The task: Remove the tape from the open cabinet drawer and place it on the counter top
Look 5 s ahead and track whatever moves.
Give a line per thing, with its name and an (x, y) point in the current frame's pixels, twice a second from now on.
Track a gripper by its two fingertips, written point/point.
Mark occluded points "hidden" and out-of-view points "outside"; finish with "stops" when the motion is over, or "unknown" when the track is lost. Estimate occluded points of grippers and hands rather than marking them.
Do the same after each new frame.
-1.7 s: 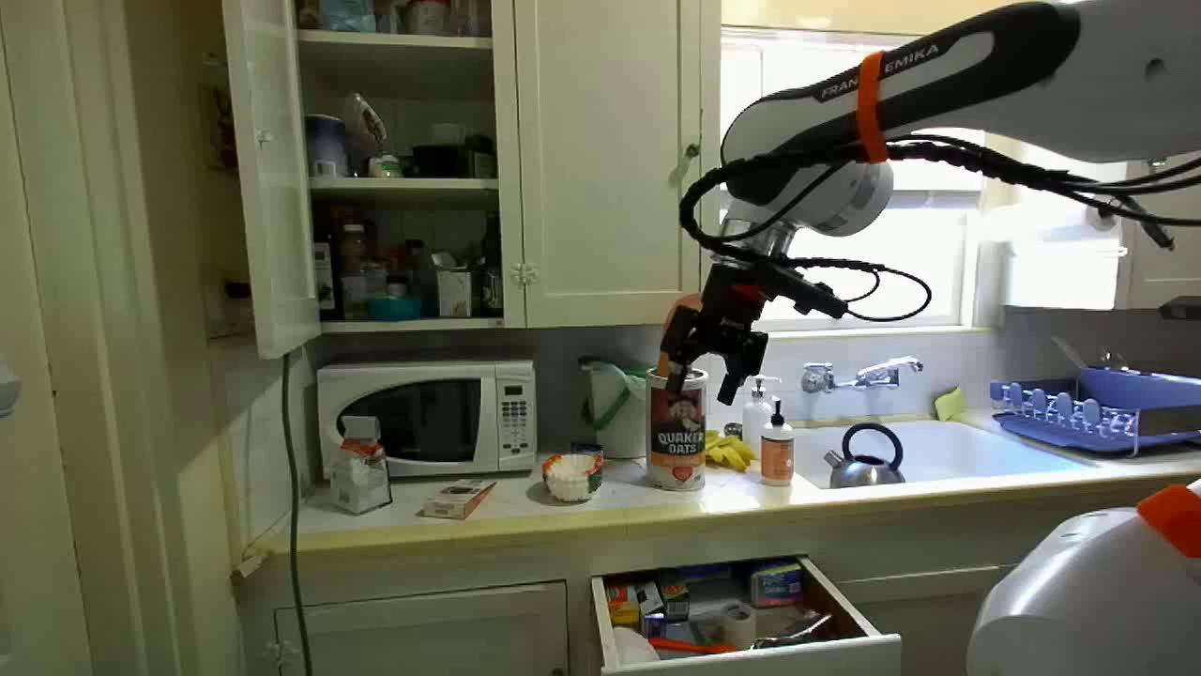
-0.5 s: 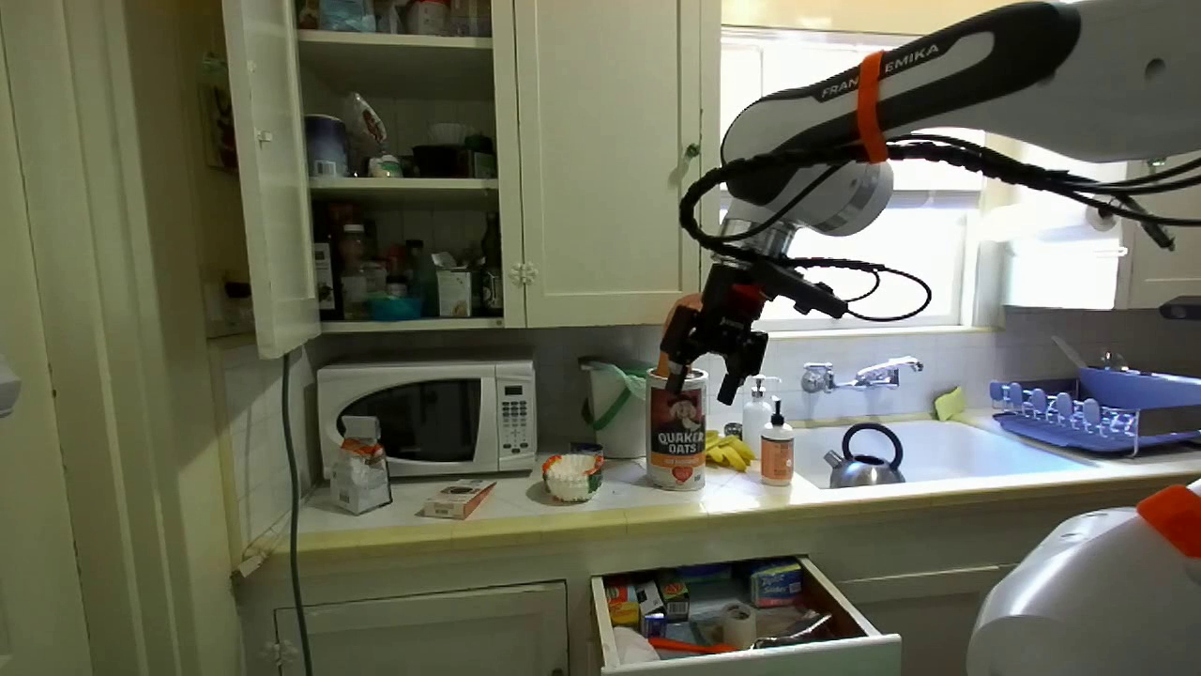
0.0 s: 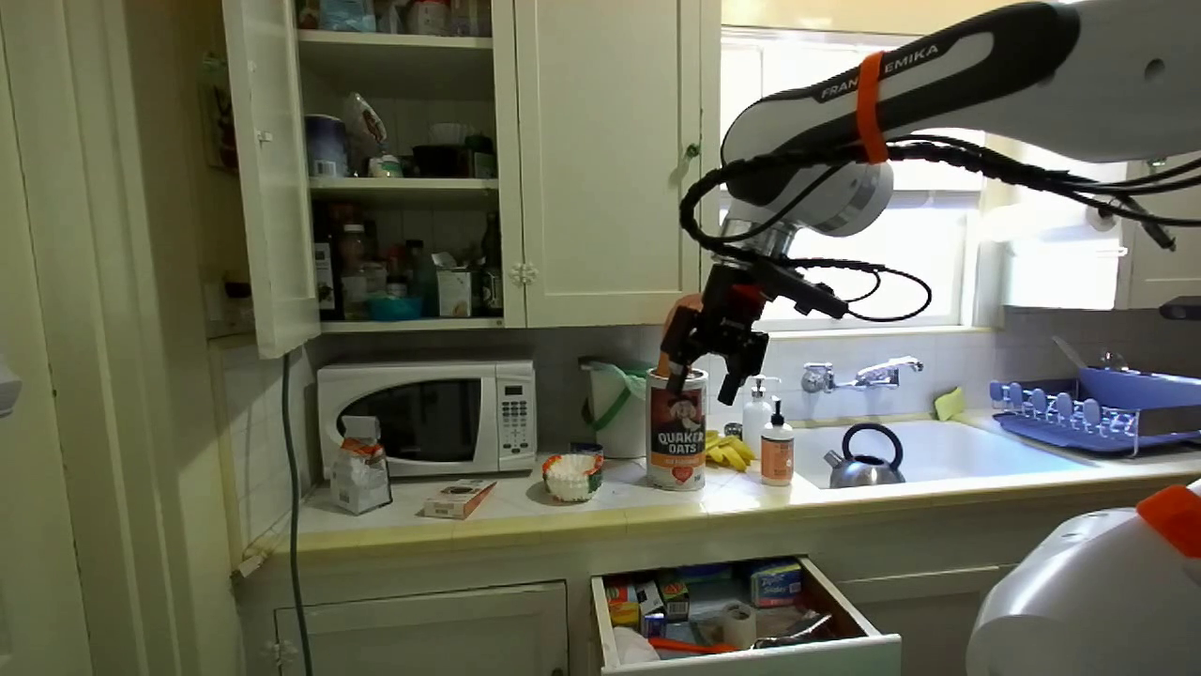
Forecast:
gripper: (724, 405)/(677, 397) (743, 461)/(693, 454) (775, 537)/(725, 536) (798, 551)/(750, 557) (798, 551)/(750, 555) (800, 571)/(752, 576) (772, 579)/(727, 585) (759, 595)/(713, 599) (748, 596)/(704, 598) (739, 609)/(706, 611) (731, 615)/(714, 617)

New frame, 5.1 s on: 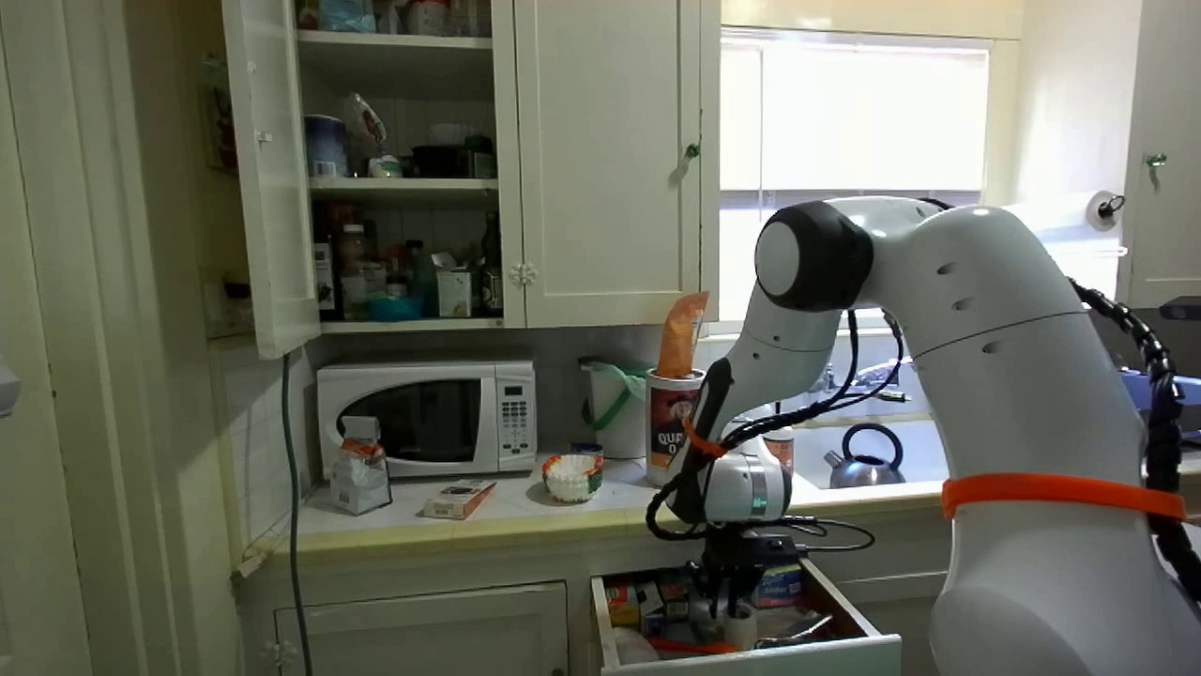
roll of beige tape: (738, 625) (743, 625) (743, 625) (743, 625) (743, 629) (747, 609) (741, 581) (718, 539) (701, 491) (694, 471) (667, 457)
gripper: (731, 615)/(714, 617) (741, 614)/(717, 616) (746, 610)/(724, 612) (744, 612)/(719, 615) (744, 627)/(725, 629) (742, 630)/(735, 631) (735, 579)/(728, 580) (705, 547)/(698, 547) (696, 489)/(689, 490) (689, 472)/(683, 473) (664, 458)/(658, 459)

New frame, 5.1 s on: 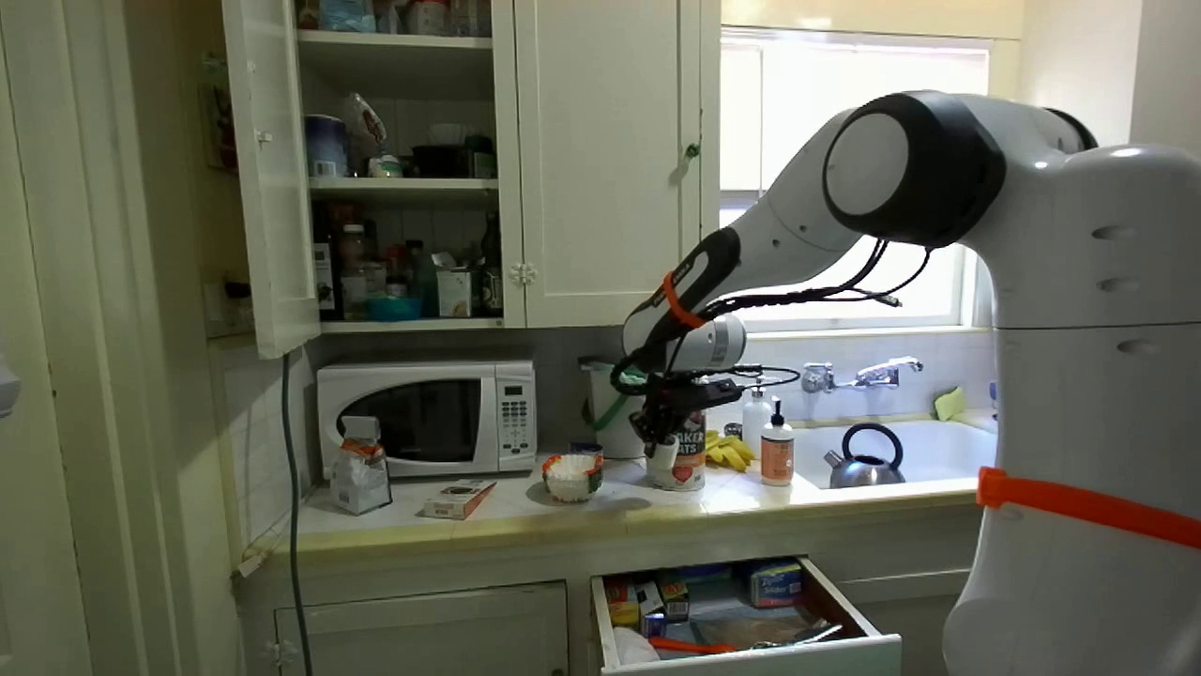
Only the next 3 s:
roll of beige tape: (662, 454) (633, 461) (621, 483) stops
gripper: (658, 455)/(652, 457) (624, 464)/(618, 465) (618, 485)/(613, 487) (620, 484)/(604, 489) (617, 457)/(586, 465) (638, 451)/(597, 454) (713, 513)/(656, 522)

